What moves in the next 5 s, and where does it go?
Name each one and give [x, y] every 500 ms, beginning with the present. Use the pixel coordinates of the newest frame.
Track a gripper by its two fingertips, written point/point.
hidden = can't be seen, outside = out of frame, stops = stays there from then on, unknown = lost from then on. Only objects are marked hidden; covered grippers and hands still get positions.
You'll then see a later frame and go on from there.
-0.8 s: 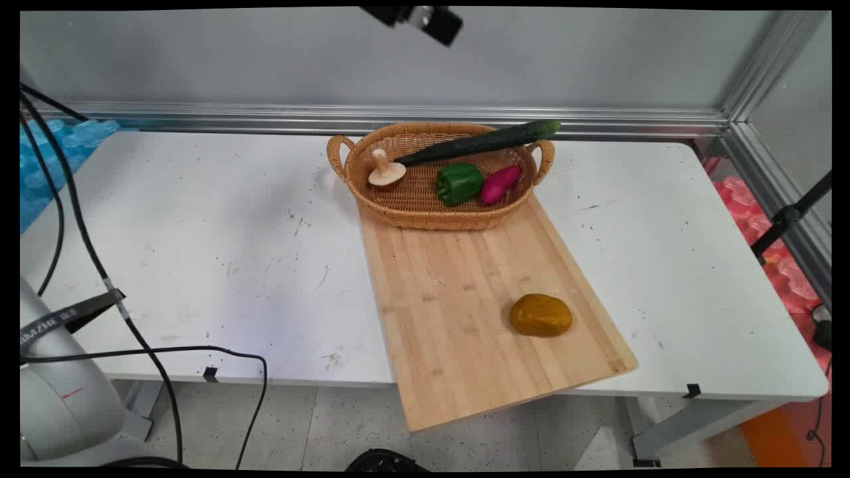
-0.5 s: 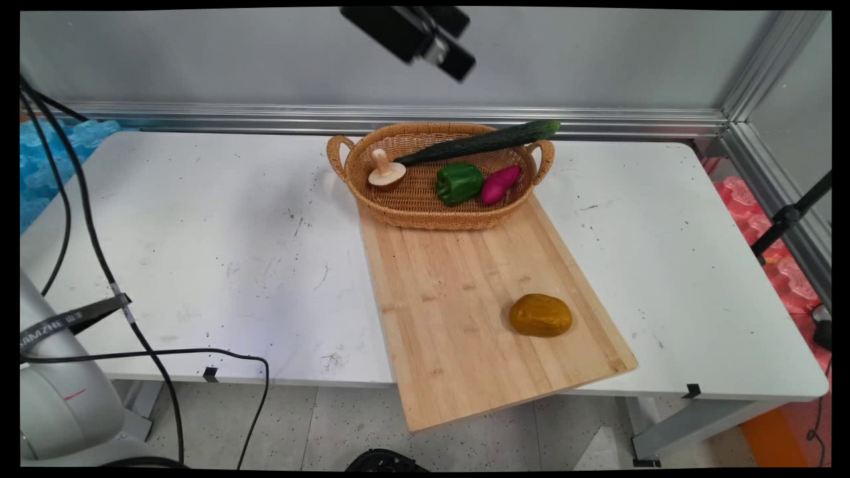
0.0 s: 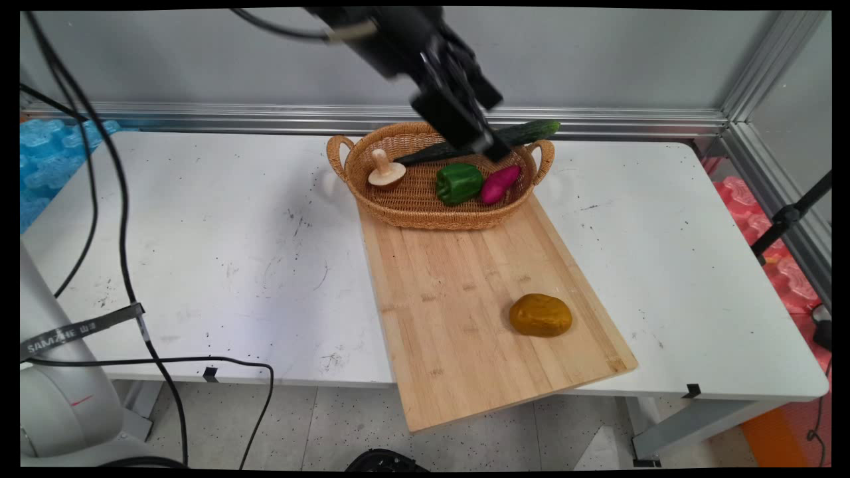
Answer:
yellow-brown potato: [541, 315] [541, 315] [541, 315] [541, 315] [541, 315] [541, 313] [543, 305] [546, 297] [543, 264] [508, 188] [461, 135]
black robot gripper: [501, 155]/[494, 104] [521, 209]/[514, 155] [536, 262]/[529, 206] [536, 303]/[531, 249] [533, 326]/[531, 277] [536, 336]/[534, 290] [538, 326]/[537, 284] [540, 316]/[539, 278] [540, 281]/[537, 248] [513, 202]/[509, 173] [471, 146]/[469, 121]

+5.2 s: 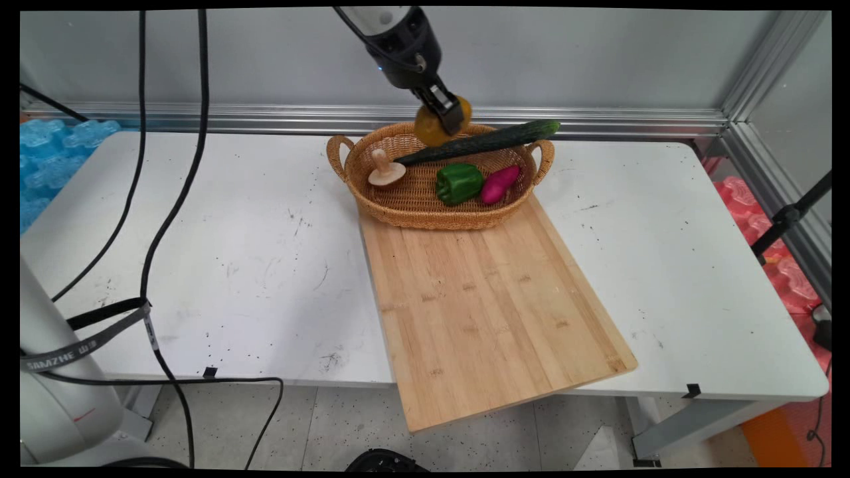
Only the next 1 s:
yellow-brown potato: [442, 119] [430, 145] [417, 170]
black robot gripper: [454, 129]/[453, 106] [441, 153]/[440, 131] [428, 178]/[428, 155]

